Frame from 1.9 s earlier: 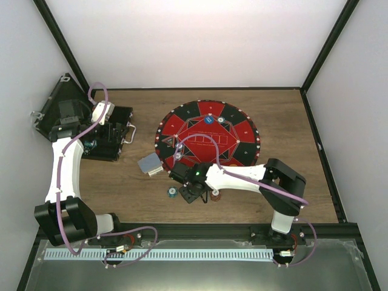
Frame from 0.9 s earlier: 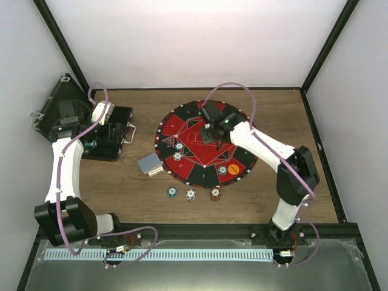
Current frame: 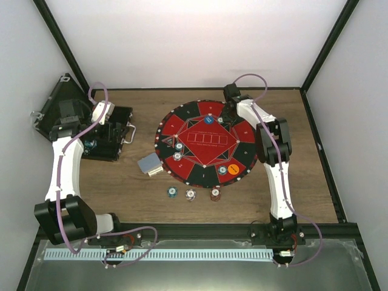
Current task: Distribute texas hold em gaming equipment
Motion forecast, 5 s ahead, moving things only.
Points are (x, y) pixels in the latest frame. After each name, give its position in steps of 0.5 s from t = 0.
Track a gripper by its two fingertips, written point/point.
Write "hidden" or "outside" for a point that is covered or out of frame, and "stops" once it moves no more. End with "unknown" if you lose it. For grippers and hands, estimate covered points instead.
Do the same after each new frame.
robot's right gripper: (228, 119)/(236, 118) (225, 119)/(239, 118) (192, 143)/(210, 136) (180, 195)/(196, 181) (184, 204)/(195, 193) (183, 203)/(193, 192) (184, 200)/(192, 192) (185, 200)/(192, 192) (184, 199)/(192, 190) (185, 197)/(192, 190) (197, 172)/(205, 167)

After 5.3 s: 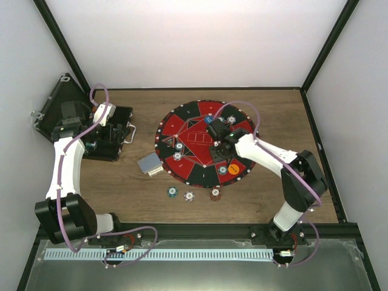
robot's right gripper: (215, 155)/(224, 153) (227, 155)/(235, 153) (227, 157)/(236, 156) (220, 146)/(238, 144) (201, 182)/(221, 174) (208, 194)/(224, 187) (210, 195)/(221, 190) (211, 194)/(220, 191) (199, 174)/(209, 170) (185, 138)/(194, 135) (179, 134)/(187, 131)

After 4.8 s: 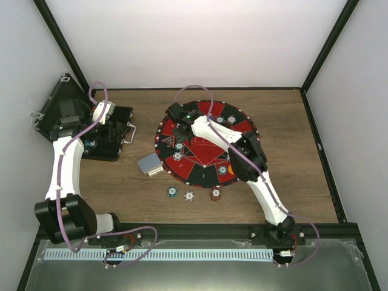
robot's right gripper: (181, 136)/(189, 132) (178, 136)/(186, 133) (178, 138)/(187, 133) (179, 127)/(191, 121) (201, 170)/(217, 163) (207, 194)/(224, 187) (207, 197)/(221, 191) (210, 197)/(220, 192) (211, 196)/(220, 192) (207, 185)/(216, 181) (200, 140)/(209, 138)

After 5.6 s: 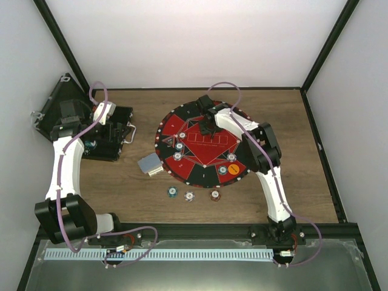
robot's right gripper: (205, 131)/(214, 129) (205, 123)/(213, 121) (205, 121)/(213, 120) (207, 124)/(215, 123) (204, 121)/(218, 117) (200, 149)/(220, 142) (204, 196)/(224, 187) (205, 201)/(224, 193) (208, 197)/(222, 192) (211, 195)/(219, 192) (210, 189)/(220, 185)

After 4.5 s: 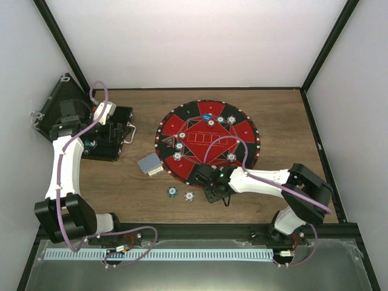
robot's left gripper: (113, 123)/(130, 130) (113, 123)/(130, 130) (113, 126)/(131, 133) (118, 139)/(134, 150) (129, 150)/(142, 164) (137, 151)/(147, 168) (139, 156)/(149, 174) stops
robot's right gripper: (211, 195)/(219, 191) (210, 188)/(220, 185) (225, 153)/(235, 152) (239, 146)/(249, 147) (236, 147)/(249, 148) (232, 129)/(254, 132) (222, 131)/(244, 131) (219, 134)/(241, 133) stops

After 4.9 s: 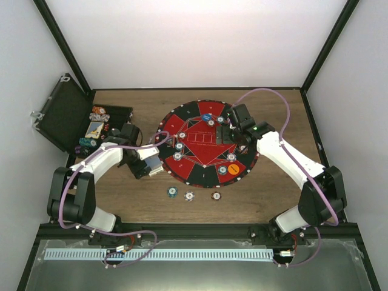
blue-backed deck of cards: (150, 163) (150, 163) (150, 163) (150, 163) (151, 163) (151, 162) (151, 162) (155, 158) (162, 158) (165, 160) (166, 161)
robot's left gripper: (138, 156)/(148, 173) (137, 158)/(146, 176) (137, 159)/(147, 176) (138, 159)/(147, 175) (139, 159)/(147, 175) (141, 162)/(147, 174) (141, 162)/(147, 173) (144, 155)/(150, 167) (152, 155)/(156, 169) (155, 156)/(158, 170) (155, 155)/(159, 172)
robot's right gripper: (216, 135)/(239, 135) (216, 135)/(239, 134) (216, 135)/(238, 135) (216, 135)/(238, 134) (215, 136)/(236, 135) (213, 137)/(234, 136) (211, 137)/(231, 136) (191, 138)/(207, 139) (167, 153)/(179, 155) (162, 157)/(170, 159) (164, 158)/(165, 159)

